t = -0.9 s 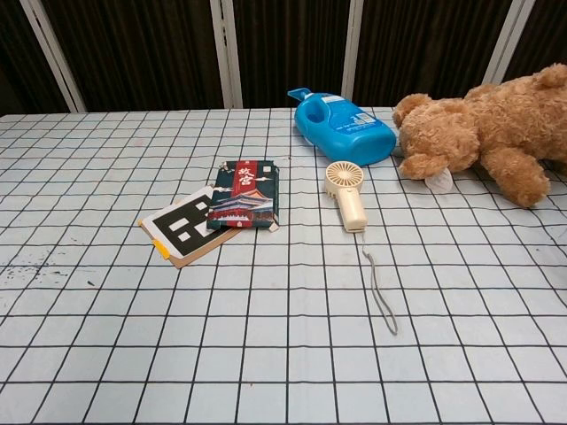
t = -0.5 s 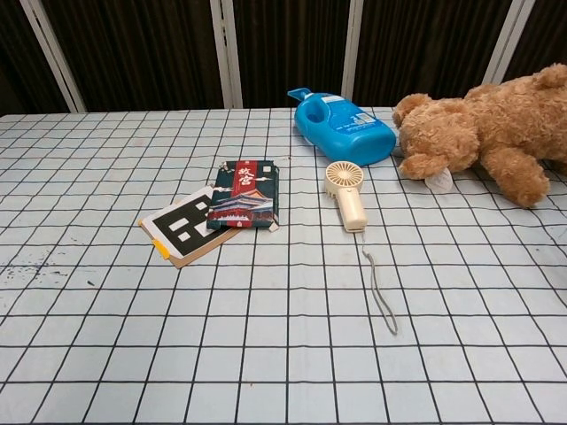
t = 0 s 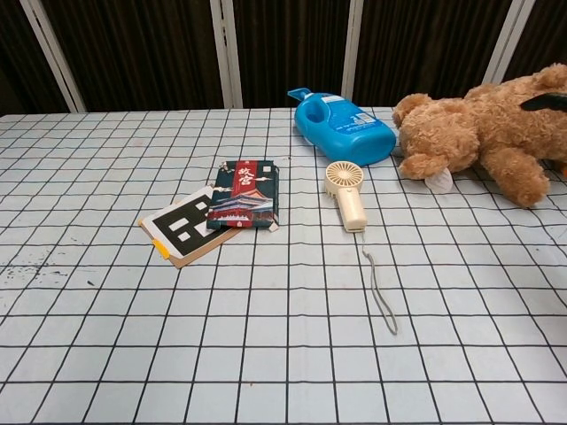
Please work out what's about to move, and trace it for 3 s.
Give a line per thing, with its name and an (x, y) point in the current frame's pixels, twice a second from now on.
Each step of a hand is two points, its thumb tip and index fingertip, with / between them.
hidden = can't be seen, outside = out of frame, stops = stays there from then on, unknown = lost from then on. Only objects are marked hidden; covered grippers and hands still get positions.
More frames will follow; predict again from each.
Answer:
right robot hand: (563, 168)/(521, 106) (434, 198)/(398, 159) (387, 216)/(355, 184) (379, 218)/(348, 186) (378, 222)/(347, 188) stops

